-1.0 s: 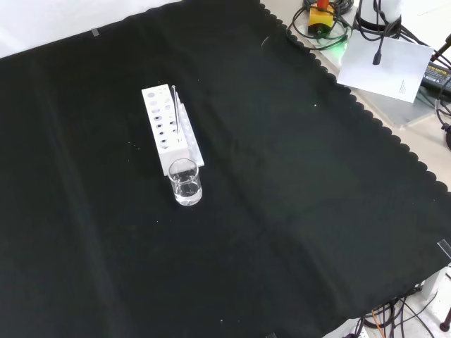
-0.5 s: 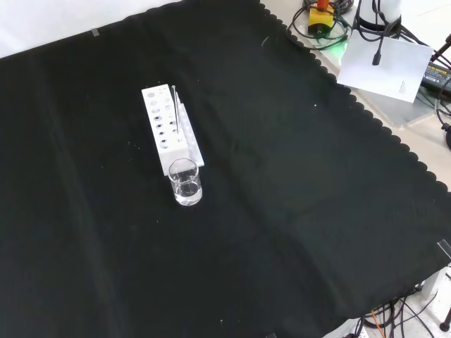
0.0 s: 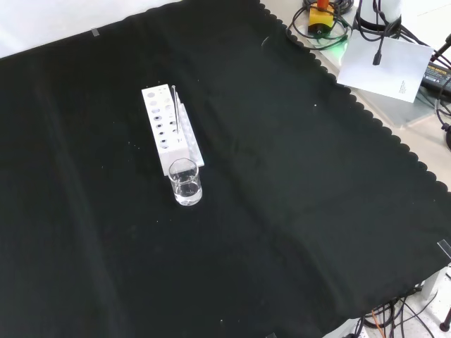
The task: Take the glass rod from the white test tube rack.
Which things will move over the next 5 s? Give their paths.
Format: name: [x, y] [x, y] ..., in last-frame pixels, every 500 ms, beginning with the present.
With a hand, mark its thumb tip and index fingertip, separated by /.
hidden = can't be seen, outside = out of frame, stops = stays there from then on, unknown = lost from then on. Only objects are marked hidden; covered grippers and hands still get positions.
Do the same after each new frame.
white robot hand: outside outside outside outside outside [177, 35]/[128, 29] [173, 55]/[126, 52] [176, 68]/[131, 67] [183, 77]/[140, 78] [189, 85]/[147, 87] [187, 91]/[148, 94]

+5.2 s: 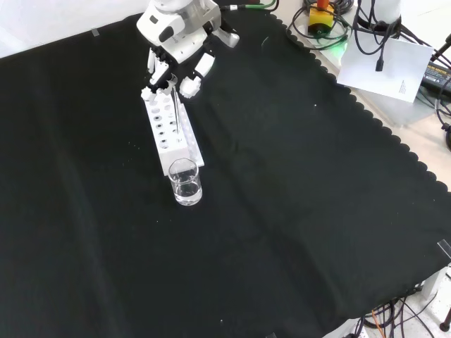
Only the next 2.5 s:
thin glass rod: [177, 117] [177, 117] [177, 117] [177, 117] [177, 113] [175, 96]
white robot hand: [186, 94]/[148, 97] [183, 92]/[158, 94] [182, 95]/[163, 99] [181, 94]/[170, 99] [181, 89]/[171, 95] [180, 70]/[169, 75]

